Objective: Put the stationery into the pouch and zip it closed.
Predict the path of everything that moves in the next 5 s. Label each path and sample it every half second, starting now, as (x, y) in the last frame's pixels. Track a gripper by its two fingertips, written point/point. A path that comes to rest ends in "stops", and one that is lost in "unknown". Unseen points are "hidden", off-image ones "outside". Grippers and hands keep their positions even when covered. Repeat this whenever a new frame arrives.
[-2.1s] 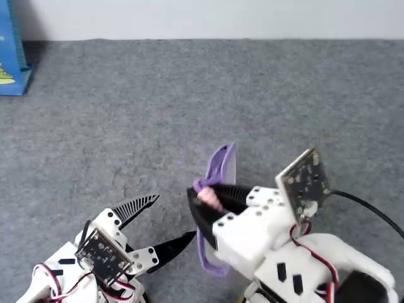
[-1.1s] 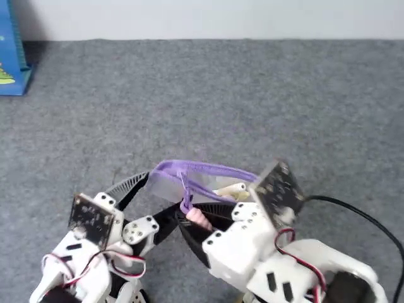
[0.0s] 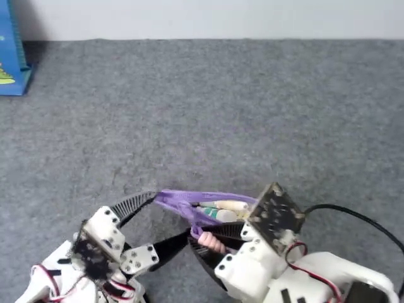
translucent pouch with purple zipper: (209, 214) (208, 217) (201, 217) (197, 216) (200, 215) (205, 214) (205, 210) (214, 203) (211, 200) (194, 201) (192, 200)
green and white glue stick: (214, 214) hidden hidden hidden hidden hidden hidden hidden hidden (203, 206) (202, 206)
white pen: (223, 205) hidden hidden hidden hidden hidden hidden hidden (229, 201) (210, 192) (208, 191)
pale yellow pen: (232, 211) hidden hidden hidden hidden hidden hidden hidden hidden (215, 197) (213, 196)
left gripper: (158, 193)/(193, 229) (157, 200)/(182, 221) (153, 200)/(178, 220) (131, 193)/(165, 209) (132, 185)/(178, 222) (146, 184)/(184, 225) (160, 186)/(196, 229) (158, 176)/(193, 219) (150, 174)/(186, 212) (161, 179)/(192, 224) (161, 183)/(190, 218)
right gripper: (189, 237)/(199, 227) (204, 218)/(216, 210) (180, 205)/(191, 195) (174, 205)/(184, 193) (179, 219)/(190, 204) (184, 239)/(195, 223) (184, 229)/(196, 214) (179, 213)/(192, 203) (177, 215)/(191, 205) (179, 227)/(193, 215) (181, 216)/(193, 206)

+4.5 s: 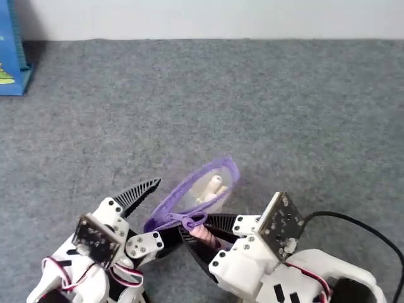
translucent pouch with purple zipper: (194, 201) (192, 200) (190, 198) (187, 197) (185, 196) (183, 195) (187, 191) stops
green and white glue stick: (203, 206) (202, 206) (200, 207) (198, 206) (197, 204) (195, 203) stops
white pen: (210, 192) (208, 191) (206, 189) (204, 187) (201, 185) (198, 183) (202, 181) stops
pale yellow pen: (215, 197) (213, 196) (212, 195) (209, 193) (207, 191) (204, 188) stops
left gripper: (161, 179)/(192, 224) (161, 183)/(190, 218) (161, 188)/(187, 212) (160, 191)/(182, 207) (159, 192)/(176, 203) (158, 194)/(169, 199) (159, 194)/(168, 197) stops
right gripper: (179, 227)/(193, 215) (181, 216)/(193, 206) (183, 205)/(193, 197) (188, 194)/(197, 187) (195, 183)/(204, 174) (202, 172)/(211, 162) (221, 143)/(230, 132) (245, 124)/(253, 114) (247, 139)/(269, 130) (235, 167)/(267, 152) (240, 170)/(275, 152)

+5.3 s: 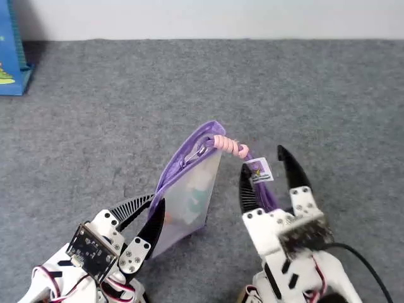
translucent pouch with purple zipper: (186, 189) (186, 189) (186, 189) (186, 189) (178, 203) (174, 204) (172, 205) (171, 205) (170, 205) stops
green and white glue stick: (196, 200) (196, 200) (196, 200) (196, 200) (189, 211) (188, 210) (186, 210) stops
white pen: (200, 181) (200, 181) (201, 181) (201, 181) (196, 192) (193, 193) (191, 193) stops
pale yellow pen: (206, 186) (206, 186) (206, 186) (206, 186) (201, 196) (199, 198) stops
left gripper: (157, 195)/(165, 198) (157, 195)/(165, 198) (158, 195)/(165, 198) (158, 195)/(165, 198) (157, 189)/(191, 213) (153, 194)/(162, 201) (151, 193)/(161, 203) (151, 195)/(160, 205) stops
right gripper: (244, 163)/(280, 146) (222, 153)/(236, 141) (230, 150)/(243, 138) (233, 154)/(245, 141) (210, 178)/(220, 165) (219, 191)/(246, 155) (211, 218)/(235, 175) (207, 223)/(229, 183) (203, 228)/(224, 190) (197, 234)/(225, 191) (178, 234)/(211, 185)

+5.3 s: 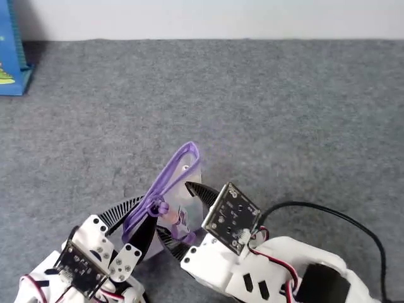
translucent pouch with purple zipper: (167, 204) (167, 204) (167, 205) (166, 204) (168, 203) (173, 202) (177, 200) (178, 198) (159, 188) (149, 169) (148, 164)
green and white glue stick: (183, 209) (183, 209) hidden hidden hidden (188, 209) (190, 207) (191, 205) (178, 198) (160, 175) (157, 169)
white pen: (188, 192) (189, 192) (189, 193) (188, 192) (189, 192) (193, 192) (197, 191) (199, 190) (183, 183) (167, 161) (164, 157)
pale yellow pen: (195, 196) (196, 197) (196, 197) (195, 196) (195, 196) (199, 197) (203, 196) (204, 194) (189, 188) (176, 166) (173, 161)
orange and black pen: hidden hidden hidden hidden hidden hidden hidden hidden (161, 214) (149, 184) (146, 177)
left gripper: (148, 196)/(158, 206) (148, 196)/(159, 207) (149, 197)/(159, 207) (148, 196)/(158, 207) (149, 195)/(159, 205) (154, 196)/(164, 202) (156, 197)/(165, 202) (144, 195)/(163, 204) (104, 171)/(149, 182) (78, 162)/(130, 164) (86, 170)/(124, 169)
right gripper: (157, 226)/(186, 182) (158, 228)/(184, 189) (159, 229)/(180, 199) (157, 217)/(171, 197) (170, 195)/(183, 179) (205, 160)/(217, 144) (236, 140)/(249, 125) (243, 138)/(257, 125) (229, 159)/(277, 137) (222, 180)/(276, 152) (238, 188)/(278, 167)

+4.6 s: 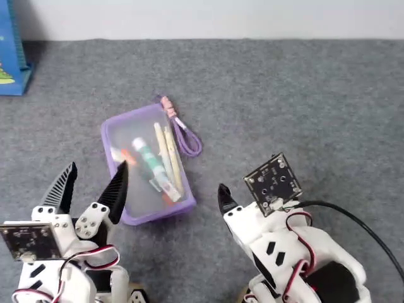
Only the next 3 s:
left gripper: (74, 162)/(126, 160) (89, 172)/(123, 172) (104, 183)/(121, 183) (111, 190)/(121, 191) (112, 196)/(122, 197) (113, 202)/(123, 203) (114, 203)/(123, 205)
right gripper: (221, 184)/(275, 155) (243, 189)/(278, 170) (265, 195)/(282, 185) (272, 201)/(282, 195) (270, 207)/(280, 202) (269, 212)/(278, 209) (268, 213)/(277, 211)

